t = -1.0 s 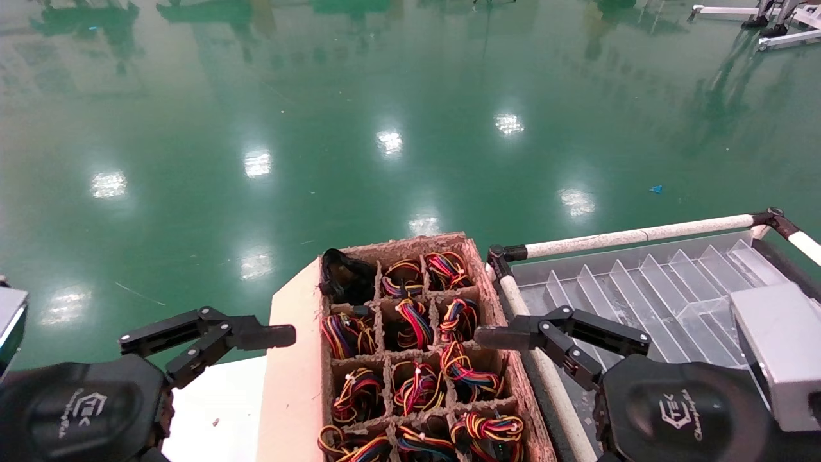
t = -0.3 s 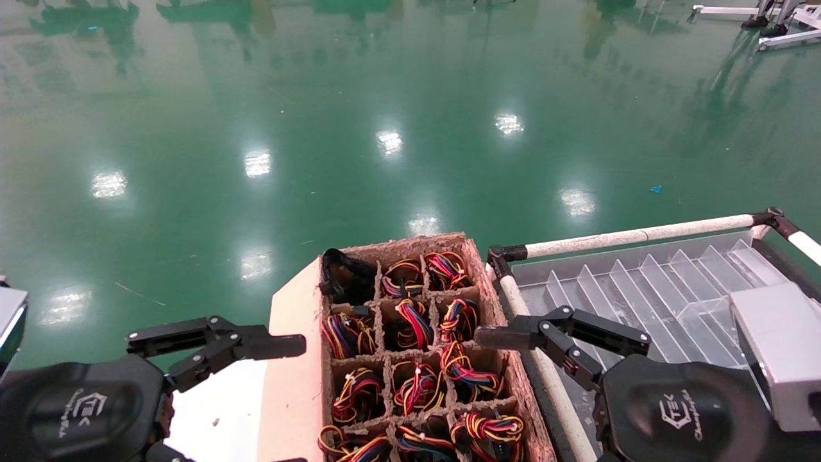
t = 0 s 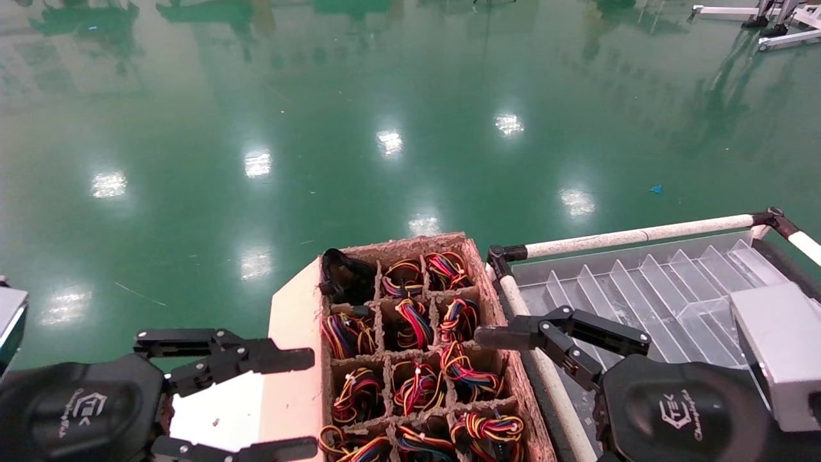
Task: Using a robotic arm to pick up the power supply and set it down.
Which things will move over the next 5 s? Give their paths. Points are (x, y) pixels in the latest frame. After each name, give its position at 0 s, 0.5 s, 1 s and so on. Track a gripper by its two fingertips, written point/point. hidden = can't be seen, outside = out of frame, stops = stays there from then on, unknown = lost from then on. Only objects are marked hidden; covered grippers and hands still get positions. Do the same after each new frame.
gray power supply with colored cables: (489, 445) (489, 445) (489, 445) (489, 445) (489, 445) (489, 445) (514, 373) (539, 300) (564, 227) (560, 238) (556, 248)
robot's left gripper: (307, 451)/(307, 352) (317, 415)/(317, 378) (319, 400)/(319, 391) (319, 399)/(319, 392) (318, 408)/(318, 384) (312, 437)/(312, 361) outside/(300, 341) outside/(294, 334) stops
robot's right gripper: outside/(485, 368) outside/(487, 377) outside/(500, 390) outside/(500, 394) (505, 461)/(503, 410) (505, 445)/(504, 426) (504, 366)/(505, 359) (530, 182)/(532, 175) (575, 150)/(577, 144) (572, 182)/(572, 177) (562, 187)/(562, 183)

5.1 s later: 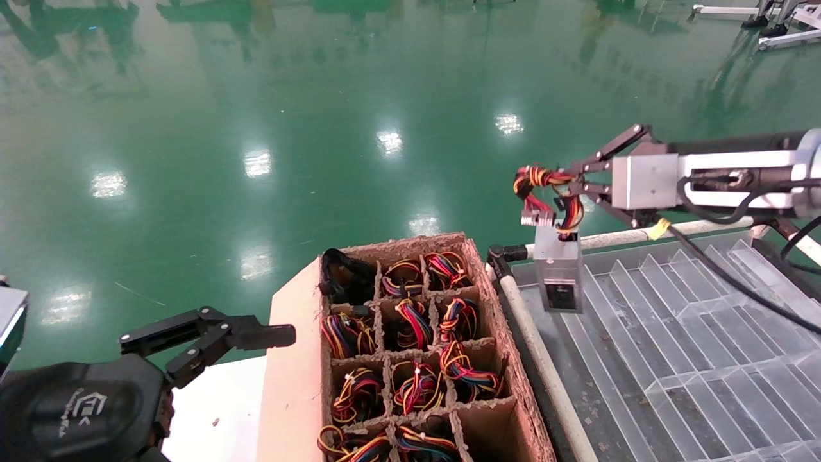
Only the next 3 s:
gray power supply with colored cables: (555, 250) (548, 264) (541, 277) (551, 281) (553, 285) (550, 292) (547, 300)
robot's right gripper: (560, 192)/(560, 188) (545, 217)/(544, 212) (542, 227)/(542, 223) (550, 238)/(550, 234) (553, 241)/(553, 234) (553, 248)/(553, 227) (548, 260)/(550, 217)

